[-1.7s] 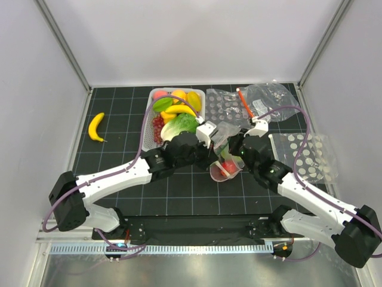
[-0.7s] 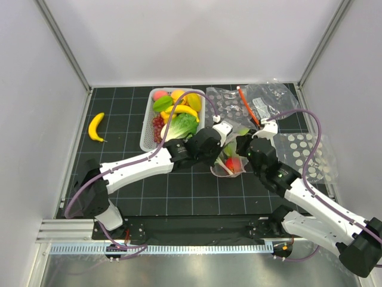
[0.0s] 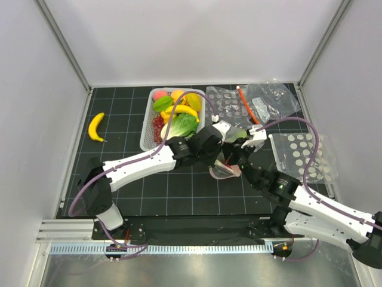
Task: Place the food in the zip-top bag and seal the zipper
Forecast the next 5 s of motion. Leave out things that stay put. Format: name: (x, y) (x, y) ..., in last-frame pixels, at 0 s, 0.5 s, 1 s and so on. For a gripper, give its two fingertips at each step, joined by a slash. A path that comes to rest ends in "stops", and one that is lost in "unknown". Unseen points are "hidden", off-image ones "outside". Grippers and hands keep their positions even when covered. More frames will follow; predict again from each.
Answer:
yellow banana: (95, 127) (95, 127) (95, 127) (95, 127) (95, 127) hidden hidden (95, 127) (99, 126) (112, 123) (168, 114)
red round fruit: (232, 168) (226, 169) (217, 164) (210, 160) (218, 158) (223, 160) (223, 161) (223, 162) (223, 162) stops
green apple: (240, 136) hidden hidden (241, 170) (247, 166) hidden hidden hidden hidden hidden hidden
pale green cabbage: (228, 153) (223, 155) (223, 160) (225, 164) (233, 160) (238, 163) (238, 164) stops
robot's left gripper: (215, 157)/(216, 158) (220, 147)/(220, 147) (210, 130)/(225, 132) (195, 133)/(209, 137) (172, 127)/(190, 128) (123, 118)/(143, 107) (83, 122)/(103, 114) (82, 132)/(102, 128) (93, 138)/(104, 135) (104, 132)/(109, 130) (157, 110)/(162, 108)
robot's right gripper: (222, 142)/(223, 142) (221, 136)/(221, 136) (225, 126)/(225, 126) (233, 127)/(233, 127) (239, 127)/(239, 127) (241, 128)/(241, 128) (236, 130)/(237, 130) (238, 131)/(238, 131) (237, 132)/(237, 132) (237, 131)/(237, 131) (232, 133)/(232, 133)

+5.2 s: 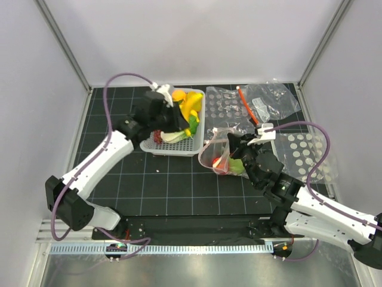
clear zip-top bag with pink zipper: (226, 154) (225, 153) (226, 152) (228, 153) (231, 156) (231, 161) (231, 164) (228, 163) (227, 161) (216, 150) (218, 150)
yellow banana: (188, 111) (196, 126) (201, 127) (208, 131) (214, 140) (218, 155) (221, 164) (220, 161) (221, 162) (214, 154) (219, 152)
red round fruit: (220, 165) (220, 165) (220, 163) (221, 164) hidden hidden (215, 172) (214, 170) (214, 169) (204, 164) (207, 162)
green apple: hidden hidden hidden hidden hidden hidden hidden (247, 178) (245, 176) (228, 163) (226, 164)
pale green cabbage: (236, 166) (235, 165) (236, 164) (237, 164) (237, 166) (234, 171) (233, 174) (233, 173) (232, 171) (220, 164) (221, 163)
robot's left gripper: (182, 125)/(187, 124) (182, 135)/(187, 137) (185, 134)/(191, 136) (193, 134)/(197, 137) (199, 139)/(203, 143) (197, 142)/(206, 149) (197, 141)/(211, 152) (193, 141)/(204, 147) (203, 149)/(203, 149) (199, 144)/(199, 144) (188, 138)/(188, 138)
robot's right gripper: (230, 133)/(230, 133) (227, 132)/(228, 132) (232, 130)/(233, 130) (236, 130)/(236, 130) (236, 130)/(237, 131) (226, 134)/(227, 134) (229, 135)/(229, 135) (229, 135)/(230, 135) (226, 132)/(228, 132) (210, 136)/(219, 135) (224, 132)/(226, 132)

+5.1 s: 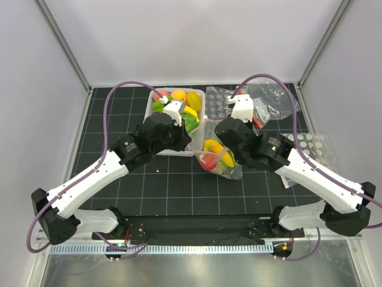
clear zip-top bag with pink zipper: (218, 150) (216, 149) (214, 149) (224, 149) (229, 157) stops
yellow banana: (220, 151) (216, 151) (213, 150) (223, 150) (227, 156) stops
green starfruit: (162, 104) (162, 104) (162, 104) (162, 104) (162, 104) (162, 104) (162, 104) (163, 104) (165, 102) (166, 97) (176, 102)
red round fruit: (208, 162) (206, 160) (203, 158) (217, 160) (228, 170) (230, 174) stops
green apple: (226, 165) (224, 166) (222, 166) (235, 157) hidden hidden hidden hidden hidden hidden hidden
pale green cabbage: (221, 163) (217, 164) (213, 164) (225, 159) hidden hidden hidden hidden hidden hidden hidden
robot's left gripper: (191, 138)/(191, 138) (196, 131)/(196, 131) (196, 131)/(196, 131) (192, 134)/(209, 138) (167, 130)/(186, 128) (156, 121)/(174, 115) (148, 102)/(166, 95) (148, 99)/(162, 104) (158, 100)/(165, 104) (162, 102)/(162, 102) (168, 96)/(169, 96)
robot's right gripper: (234, 130)/(236, 130) (221, 138)/(231, 136) (233, 129)/(233, 129) (242, 123)/(243, 123) (233, 134)/(233, 134) (233, 134)/(234, 134) (232, 134)/(232, 134) (231, 134)/(231, 134) stops

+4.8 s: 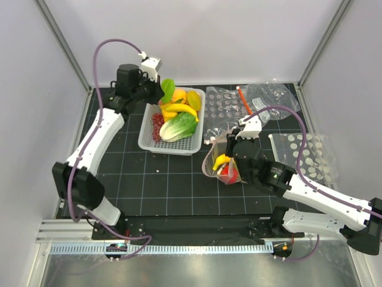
clear zip-top bag with pink zipper: (228, 159) (228, 159) (228, 158) (229, 159) (230, 159) (230, 159) (230, 159) (224, 159) (207, 157) stops
green starfruit: (167, 91) (194, 126) (213, 142) (223, 155) (228, 163) (227, 163) (227, 163) (218, 163) (195, 160) stops
red round fruit: (229, 174) (228, 173) (224, 173) (224, 174) (226, 175) (226, 175) (226, 175) (221, 174) (204, 168) stops
pale green cabbage: hidden (241, 172) (239, 171) (239, 170) (241, 170) (241, 170) (241, 170) (235, 170) (217, 168) (215, 167) (214, 166)
robot's left gripper: (164, 94)/(164, 94) (188, 128)/(188, 128) (204, 144)/(204, 144) (219, 155)/(219, 155) (215, 148)/(221, 152) (197, 142)/(214, 154) (197, 146)/(212, 160) (211, 158)/(211, 158) (187, 143)/(187, 143) (189, 143)/(189, 143) (183, 142)/(183, 142)
robot's right gripper: (229, 135)/(229, 135) (232, 135)/(232, 135) (233, 134)/(234, 134) (237, 134)/(237, 134) (240, 134)/(241, 134) (238, 134)/(238, 134) (238, 134)/(238, 134) (225, 137)/(226, 137) (199, 149)/(211, 144) (198, 150)/(206, 146) (194, 156)/(195, 155)

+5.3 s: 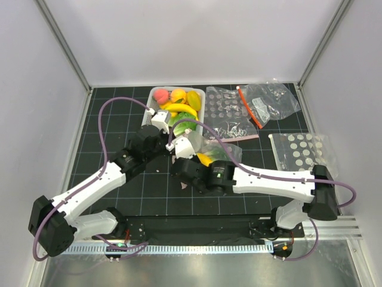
clear zip-top bag with pink zipper: (207, 160) (205, 160) (208, 162) (210, 164) (211, 167) (211, 168) (212, 168) (213, 170) (214, 171) (214, 172) (211, 173)
yellow banana: (207, 161) (207, 161) (211, 164) (214, 167) (213, 168) (211, 170) (211, 171) (213, 174) (209, 174) (209, 174) (206, 176)
green starfruit: hidden (187, 166) (191, 166) (193, 167) (194, 170) (195, 172) (195, 173) (196, 176) (194, 169) (193, 167) (190, 171)
green apple: hidden hidden hidden (232, 174) (232, 174) (230, 175) (228, 178) (230, 179) (229, 187) stops
robot's left gripper: (181, 142)/(181, 142) (184, 143)/(184, 143) (189, 143)/(189, 143) (194, 145)/(194, 145) (194, 145)/(194, 145) (193, 143)/(197, 148) (195, 145)/(201, 157) (204, 155)/(206, 158) (199, 152)/(199, 152) (197, 150)/(197, 150) (195, 150)/(195, 150)
robot's right gripper: (187, 168)/(189, 167) (193, 173)/(208, 159) (206, 147)/(225, 138) (204, 141)/(220, 129) (198, 144)/(202, 139) (204, 144)/(204, 144) (209, 146)/(209, 146) (210, 147)/(211, 147) (209, 149)/(212, 145) (205, 151)/(211, 144) (200, 150)/(212, 139)

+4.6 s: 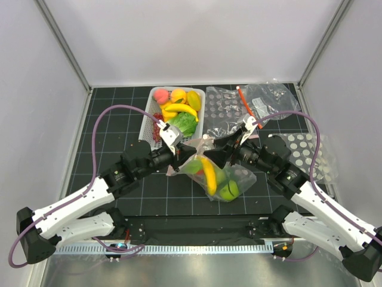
clear zip-top bag with pink zipper: (214, 172) (210, 173) (206, 174) (204, 176) (205, 175) (205, 176) (202, 180) (202, 183) (202, 186) (203, 186) (210, 180)
yellow banana: (209, 175) (206, 176) (202, 178) (198, 178) (198, 179) (198, 180) (197, 185) (198, 189) (199, 191) (200, 192) (205, 185)
green starfruit: (192, 167) (189, 173) (186, 178) (183, 181) (183, 181) (184, 180) (184, 188) (185, 194) (187, 197) (188, 198) (192, 189)
red round fruit: (201, 169) (197, 171) (193, 173) (190, 173) (190, 172) (190, 171) (189, 177) (188, 181) (189, 183) (189, 184) (195, 176)
pale green cabbage: (217, 176) (214, 176) (210, 175) (207, 175) (207, 176) (208, 176) (207, 179) (208, 181) (209, 183) (210, 183) (216, 181)
robot's left gripper: (197, 150)/(197, 150) (191, 149)/(191, 149) (182, 153)/(182, 153) (173, 154)/(173, 154) (175, 153)/(175, 153) (178, 153)/(179, 154) (170, 147)/(178, 155) (177, 154)/(184, 163) (181, 159)/(182, 160) (183, 160)/(183, 160) (191, 161)/(191, 161)
robot's right gripper: (205, 151)/(214, 141) (197, 152)/(208, 142) (190, 150)/(201, 141) (183, 142)/(192, 135) (181, 147)/(187, 141) (184, 145)/(185, 145) (182, 154)/(182, 153) (185, 159)/(185, 159) (185, 162)/(185, 162) (187, 161)/(187, 161) (203, 152)/(204, 151)

